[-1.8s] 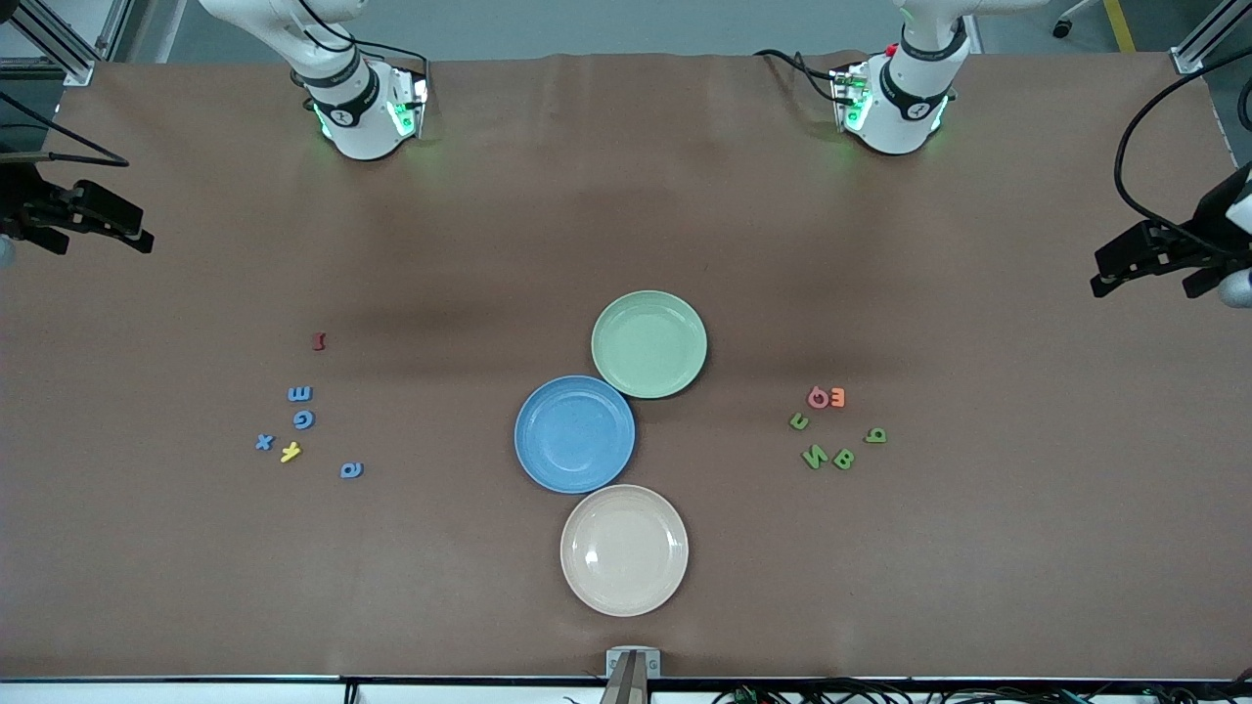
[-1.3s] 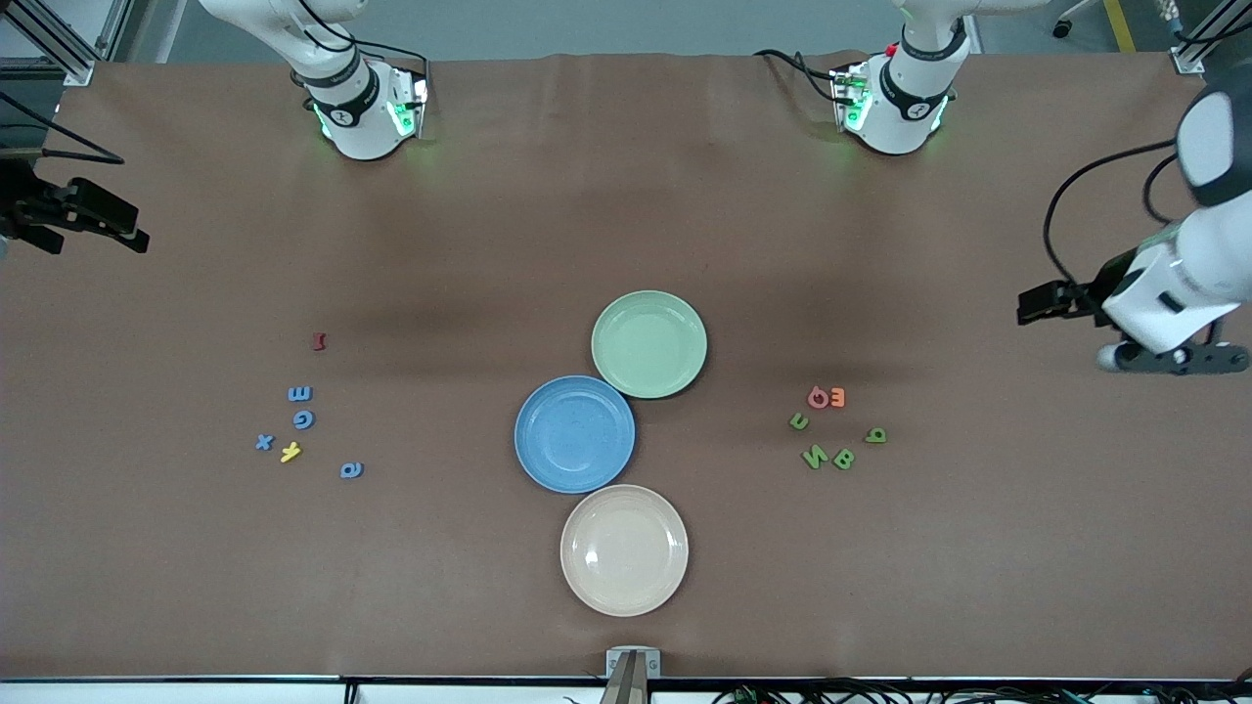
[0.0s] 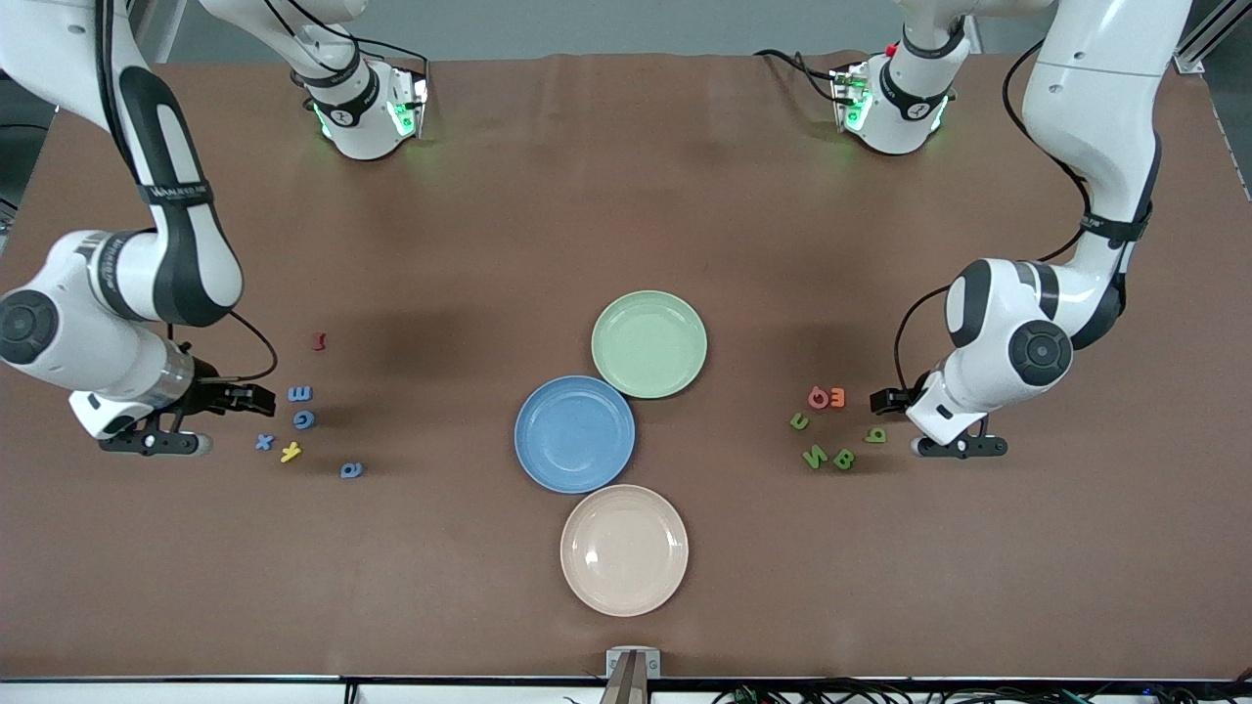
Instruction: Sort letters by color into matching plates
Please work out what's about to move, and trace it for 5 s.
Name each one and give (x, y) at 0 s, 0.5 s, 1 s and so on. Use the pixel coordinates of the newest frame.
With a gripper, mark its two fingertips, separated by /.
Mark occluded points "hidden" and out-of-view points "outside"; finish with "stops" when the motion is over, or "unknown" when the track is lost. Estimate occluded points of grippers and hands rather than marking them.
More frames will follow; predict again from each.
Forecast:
green letter P: (876, 434) (876, 434) (876, 434) hidden hidden (851, 372) (851, 372) hidden hidden hidden hidden
robot's left gripper: (881, 410)/(932, 409) (869, 425)/(915, 423) (863, 436)/(906, 433) (863, 442)/(902, 440) (872, 446)/(890, 445) (869, 447)/(884, 446) (871, 427)/(894, 426) (848, 384)/(872, 385) (841, 375)/(864, 378) stops
robot's right gripper: (223, 409)/(269, 410) (259, 427)/(300, 429) (275, 420)/(315, 421) (283, 420)/(321, 421) (288, 422)/(320, 423) (295, 423)/(314, 423) (297, 423)/(315, 423) (382, 443)/(400, 447) (488, 440)/(504, 450) (540, 445)/(556, 456) (562, 431)/(578, 441)

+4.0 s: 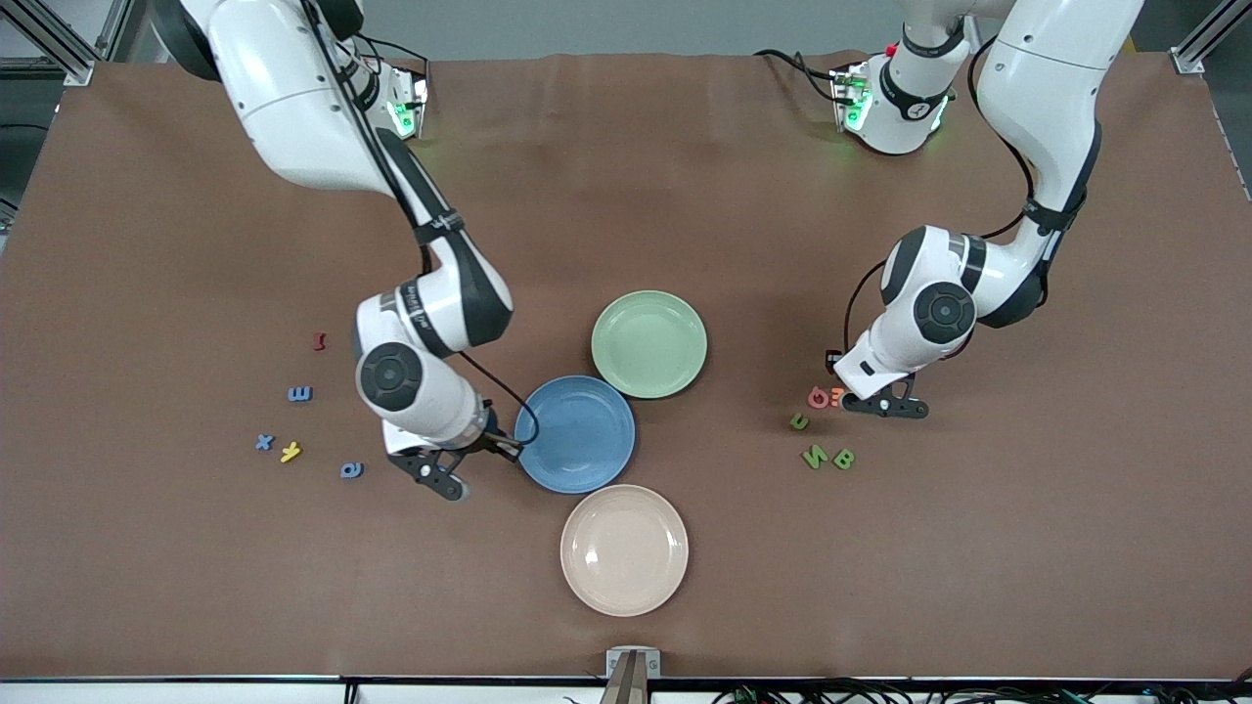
robot's left gripper: (841, 375)/(864, 378) (841, 370)/(864, 372) (839, 371)/(861, 374) (840, 374)/(858, 377) (841, 376)/(857, 378) (805, 364)/(821, 365) (711, 346)/(727, 346) (652, 337)/(667, 335) (641, 325)/(656, 322) (630, 330)/(663, 323) (673, 380)/(723, 367)
robot's right gripper: (493, 440)/(509, 450) (542, 444)/(558, 455) (563, 430)/(579, 440) (553, 425)/(584, 447) (456, 440)/(504, 463) (338, 459)/(391, 468) (313, 468)/(364, 470) (323, 467)/(370, 468) (334, 467)/(367, 468) (348, 468)/(367, 469) (418, 462)/(436, 467)

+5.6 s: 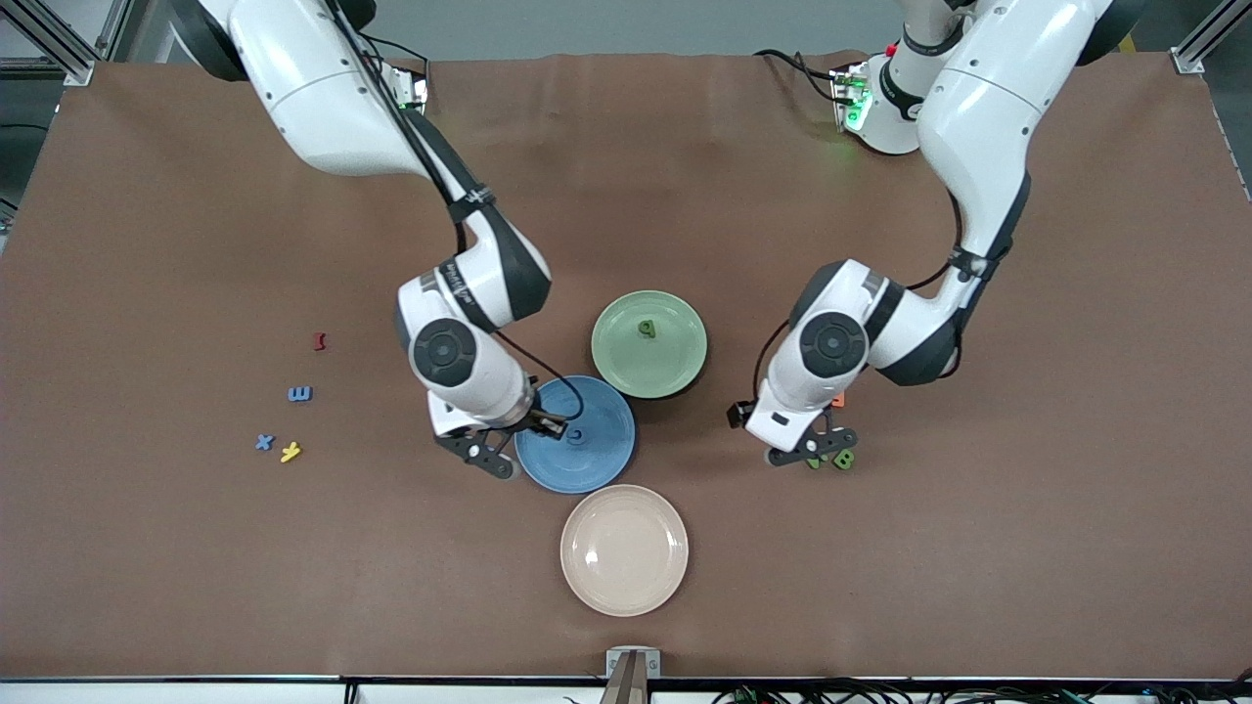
robot's left gripper: (748, 424)/(798, 410) (805, 446)/(855, 431) (825, 459)/(865, 428) (830, 470)/(858, 430) (828, 478)/(854, 437) (833, 478)/(854, 443) (838, 473)/(849, 454) (840, 474)/(850, 458) (816, 459)/(827, 443) (711, 404)/(723, 389) (667, 369)/(679, 355)
robot's right gripper: (535, 420)/(553, 429) (567, 422)/(584, 432) (555, 422)/(587, 442) (523, 429)/(569, 454) (387, 443)/(437, 461) (253, 436)/(303, 441) (230, 433)/(276, 434) (240, 436)/(276, 437) (247, 437)/(276, 438) (253, 442)/(267, 443) (283, 444)/(297, 445)

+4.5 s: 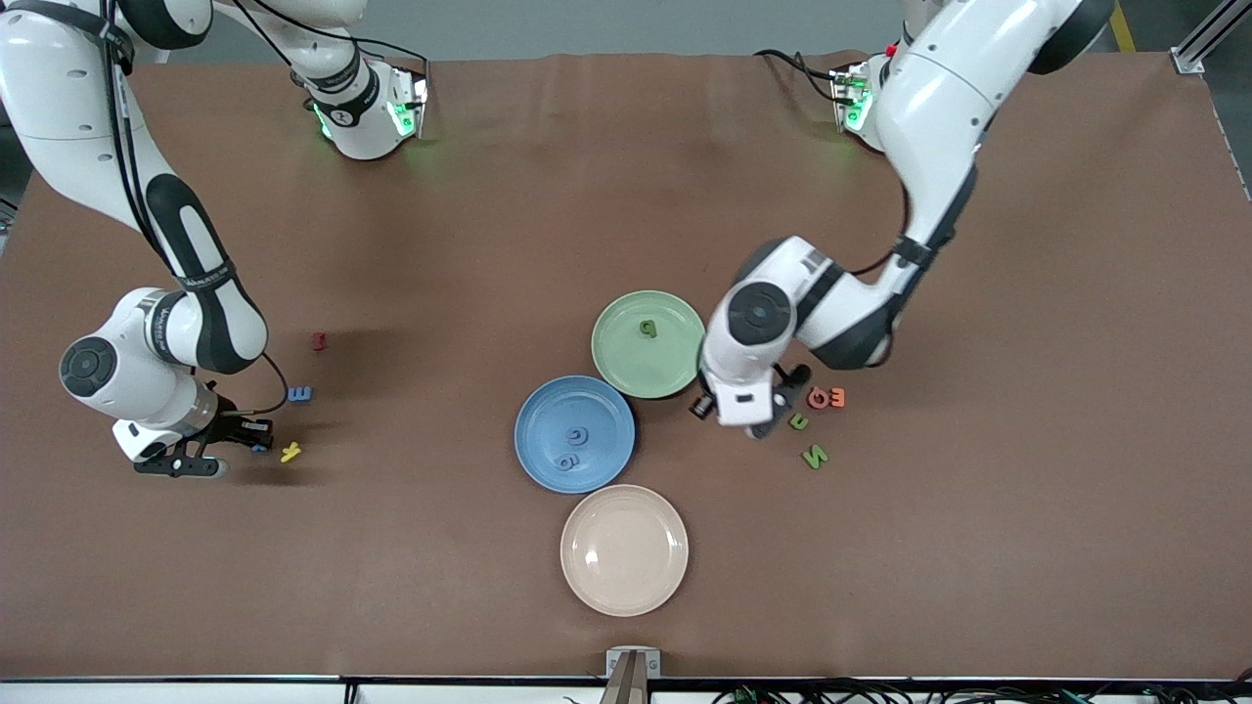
blue letter X: (260, 444) hidden hidden hidden hidden hidden hidden (581, 436) stops
robot's left gripper: (708, 402)/(719, 386) (666, 369)/(679, 354) (657, 364)/(678, 342) (670, 380)/(700, 352) (749, 415)/(787, 396) (823, 438)/(860, 418) (819, 456)/(851, 435) (802, 462)/(832, 440) (799, 468)/(828, 446) stops
robot's right gripper: (253, 442)/(267, 443) (286, 444)/(300, 445) (410, 437)/(424, 442) (521, 414)/(535, 421) (575, 421)/(588, 429) (573, 426)/(586, 434) (558, 418)/(597, 442) (486, 436)/(534, 459) (363, 421)/(416, 433) (289, 402)/(340, 405) (255, 395)/(305, 391)

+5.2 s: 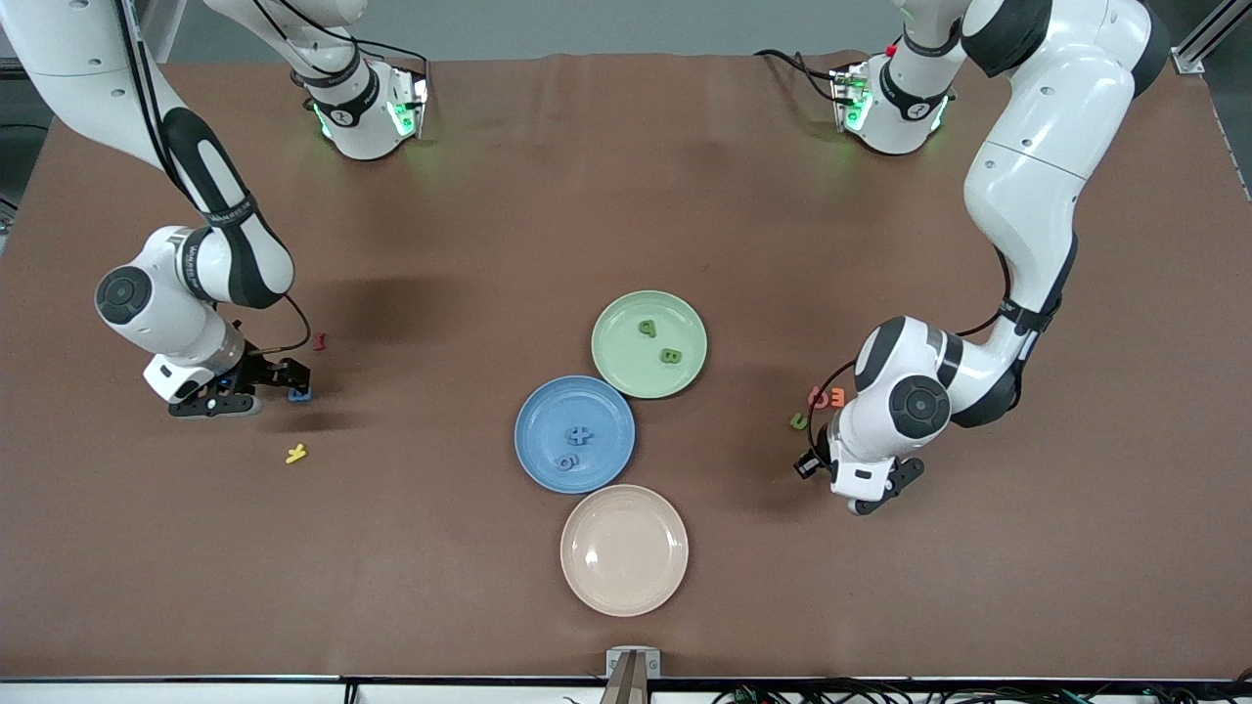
blue letter E: (299, 393) (299, 393) (299, 393) (299, 393) hidden hidden hidden hidden hidden (581, 432) (581, 432)
robot's left gripper: (806, 464)/(820, 454) (778, 433)/(792, 422) (685, 373)/(700, 363) (640, 350)/(655, 342) (618, 355)/(634, 347) (609, 373)/(651, 353) (674, 416)/(718, 398) (756, 434)/(807, 434) (783, 416)/(835, 430) (774, 403)/(821, 423) (777, 409)/(818, 426)
robot's right gripper: (254, 393)/(303, 389) (266, 393)/(314, 388) (278, 395)/(319, 390) (290, 398)/(311, 396) (364, 405)/(386, 407) (483, 407)/(505, 417) (550, 422)/(569, 433) (568, 420)/(586, 431) (554, 414)/(596, 438) (521, 431)/(567, 455) (403, 450)/(456, 466)

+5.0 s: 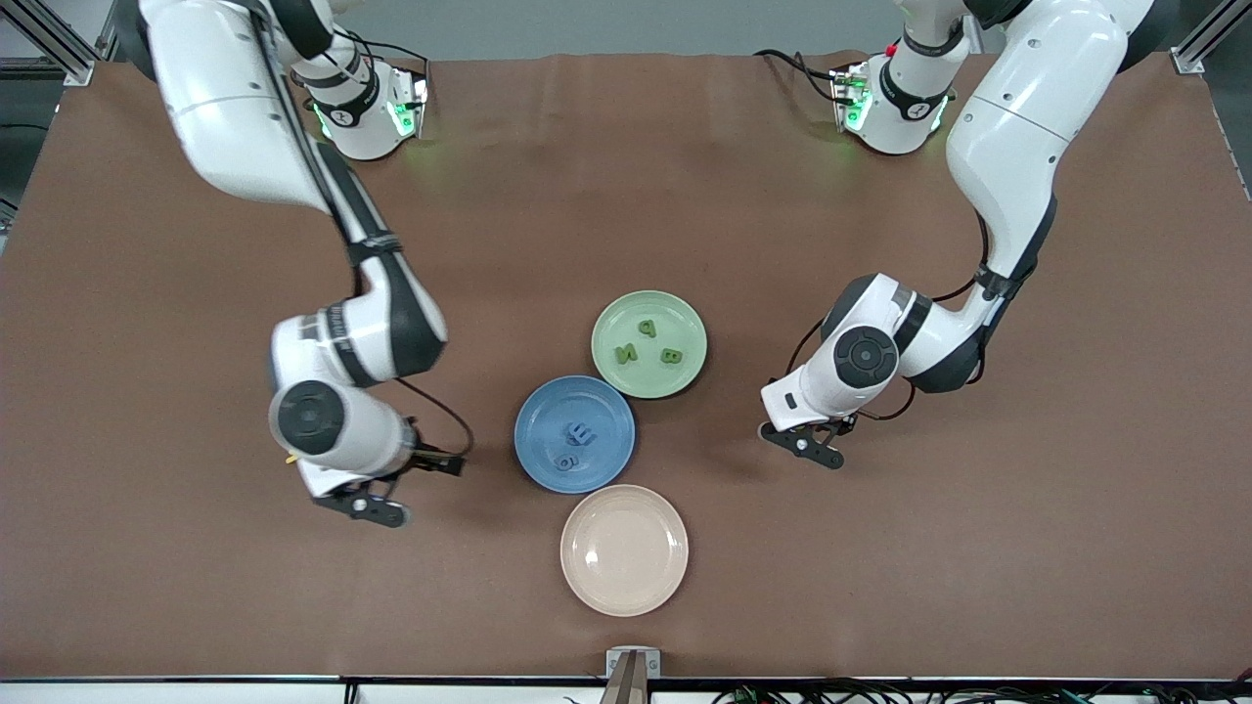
robot's left gripper: (777, 408)/(818, 426) (778, 410)/(811, 425) (782, 412)/(813, 425) (786, 414)/(811, 425) (790, 419)/(807, 426) (793, 422)/(807, 426) (749, 384)/(764, 386) (672, 332)/(687, 332) (660, 336)/(674, 336) (655, 339)/(684, 339) (663, 363)/(715, 359)
robot's right gripper: (401, 450)/(454, 466) (240, 404)/(304, 412) (164, 357)/(234, 363) (133, 356)/(203, 362) (131, 350)/(203, 354) (126, 324)/(201, 327) (101, 286)/(180, 290) (65, 255)/(148, 257) (36, 236)/(122, 238) (36, 224)/(119, 225) (36, 225)/(118, 227)

